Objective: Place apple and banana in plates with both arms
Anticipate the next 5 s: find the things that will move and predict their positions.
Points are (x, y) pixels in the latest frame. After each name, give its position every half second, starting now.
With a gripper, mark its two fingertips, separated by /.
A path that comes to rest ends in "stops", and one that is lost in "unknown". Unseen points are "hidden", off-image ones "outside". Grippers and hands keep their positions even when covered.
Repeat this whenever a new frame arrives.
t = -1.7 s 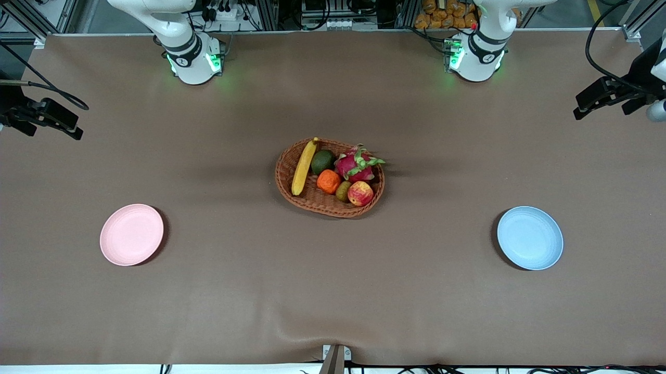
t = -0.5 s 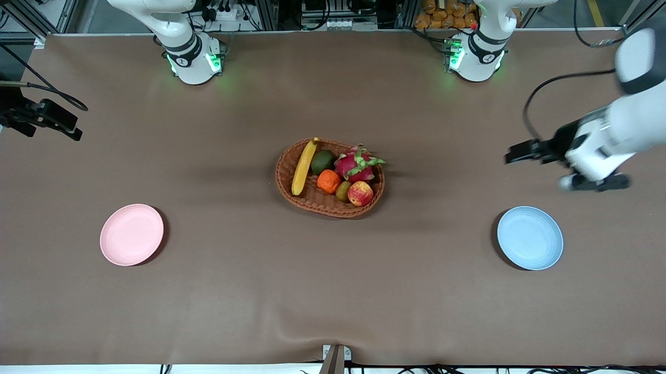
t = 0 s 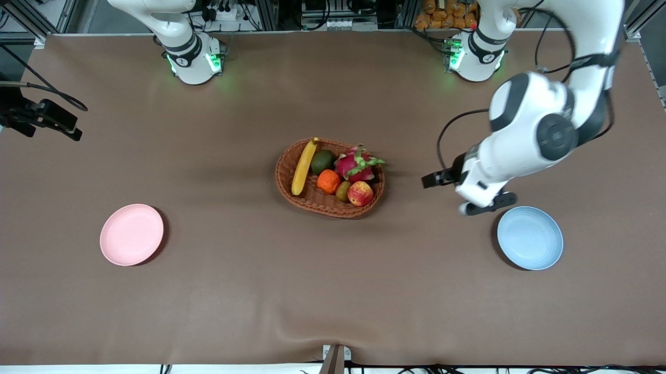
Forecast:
red apple: (360, 193) (360, 193) (360, 193) (360, 193) (363, 193) (373, 193) (400, 194) (453, 198) (506, 201) (531, 203) (541, 215)
robot's left gripper: (425, 185)/(455, 177) (385, 198)/(411, 188) (365, 205)/(387, 193) (348, 200)/(370, 187) (349, 197)/(364, 188) (351, 198)/(366, 188) (397, 193)/(415, 183) (458, 197)/(477, 190) (494, 200)/(515, 195) (517, 200)/(538, 197) (531, 213)/(550, 212)
robot's right gripper: (35, 133)/(78, 137) (35, 133)/(78, 137) (35, 134)/(78, 137) (35, 134)/(78, 137) (35, 134)/(78, 137) (35, 134)/(78, 137) (35, 134)/(78, 137) (35, 134)/(78, 137) (35, 134)/(78, 137) (43, 136)/(86, 139) (84, 154)/(125, 153)

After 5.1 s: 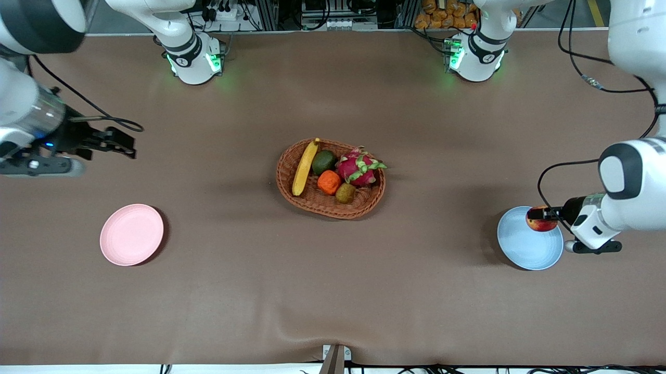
red apple: (541, 218) (536, 223) (532, 228) (530, 230) (523, 223) stops
robot's left gripper: (530, 215)/(549, 215) (524, 222)/(542, 222) (520, 225)/(538, 225) (522, 230)/(540, 229) (527, 229)/(553, 225) (553, 206)/(582, 201) (577, 179)/(614, 175) (592, 163)/(634, 158) (582, 145)/(624, 139) stops
robot's right gripper: (92, 156)/(133, 155) (175, 152)/(212, 146) (232, 148)/(266, 145) (272, 153)/(302, 154) (294, 144)/(322, 148) (301, 138)/(325, 144) (306, 138)/(323, 142) (305, 142)/(321, 145) (306, 141)/(320, 145) (311, 142)/(315, 143) (308, 141)/(312, 142)

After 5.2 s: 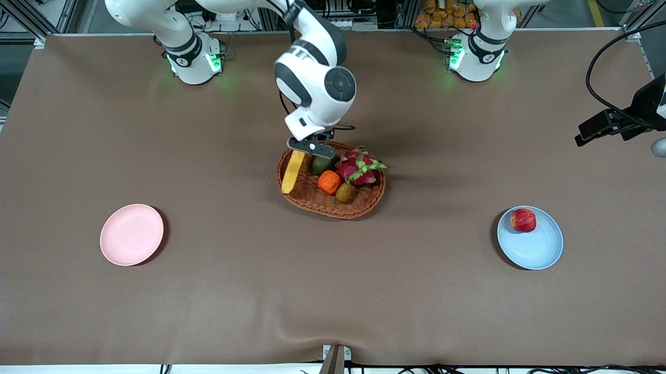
yellow banana: (295, 163) (270, 172) (191, 206) (119, 238) stops
robot's left gripper: (579, 143)/(621, 137) (578, 142)/(619, 136) (573, 141)/(614, 136) (571, 141)/(612, 135) (569, 140)/(611, 135) (567, 140)/(609, 135) (567, 140)/(609, 135) (569, 137)/(611, 133) (543, 133)/(585, 127) (551, 134)/(593, 127) (573, 120)/(616, 112)
robot's right gripper: (302, 137)/(307, 138) (279, 141)/(285, 143) (176, 181)/(183, 181) (124, 204)/(131, 205) (120, 207)/(126, 208) (117, 211)/(128, 212) (110, 208)/(145, 210) (106, 195)/(143, 196) (66, 164)/(108, 166) (23, 139)/(65, 144) (18, 134)/(63, 137)

